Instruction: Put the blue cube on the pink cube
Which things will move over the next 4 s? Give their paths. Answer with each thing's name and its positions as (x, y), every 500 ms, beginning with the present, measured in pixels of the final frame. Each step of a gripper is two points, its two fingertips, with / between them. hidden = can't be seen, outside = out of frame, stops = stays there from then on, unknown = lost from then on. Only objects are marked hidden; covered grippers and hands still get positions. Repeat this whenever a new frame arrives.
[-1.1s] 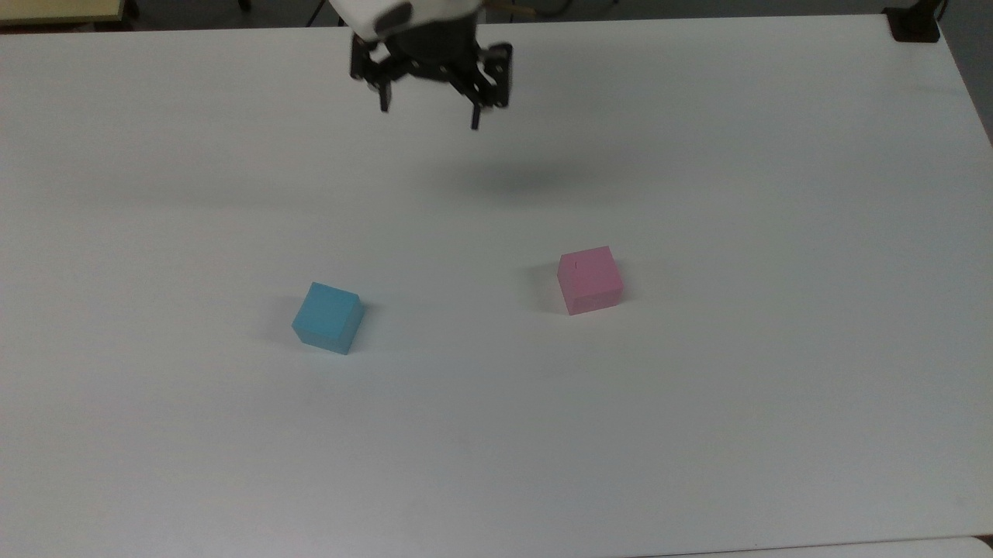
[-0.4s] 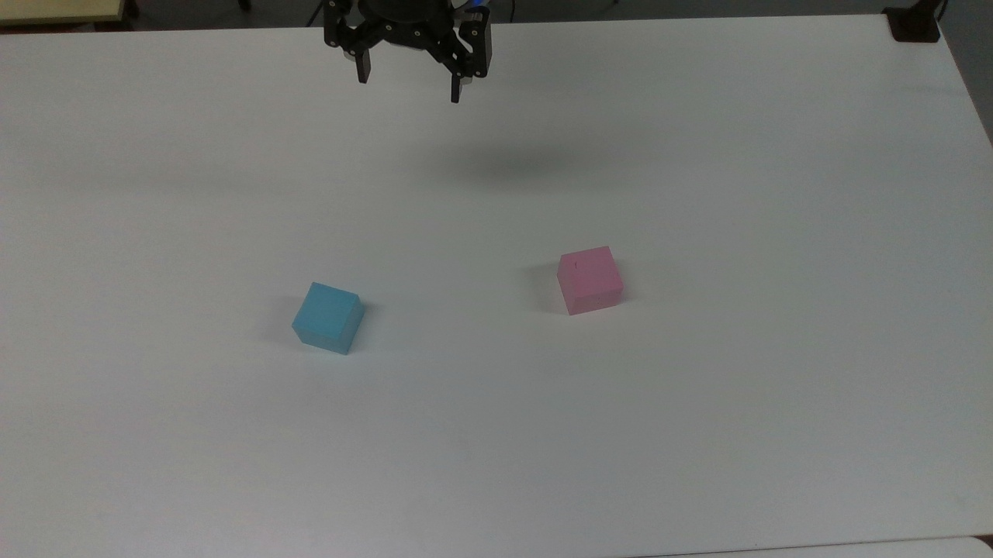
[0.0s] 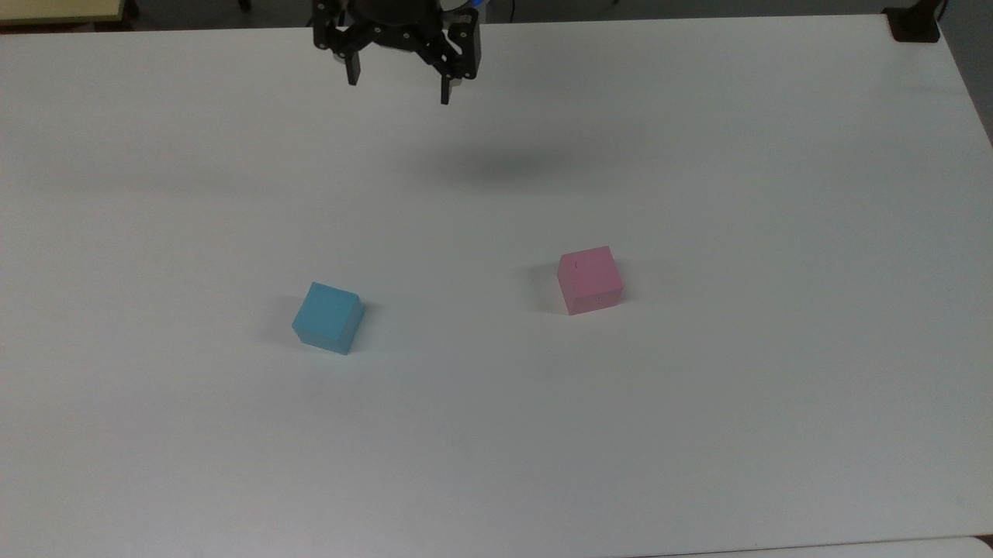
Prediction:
blue cube: (329, 318) (329, 318) (329, 318) (327, 318) (407, 312) (566, 276) (612, 266) stops
black robot gripper: (352, 84)/(444, 104) (305, 187)/(389, 209) (286, 283)/(358, 307) (290, 312)/(347, 335) (380, 311)/(431, 323) (541, 278)/(594, 282) (579, 267)/(639, 271) (548, 247)/(631, 254) (455, 146)/(546, 161)

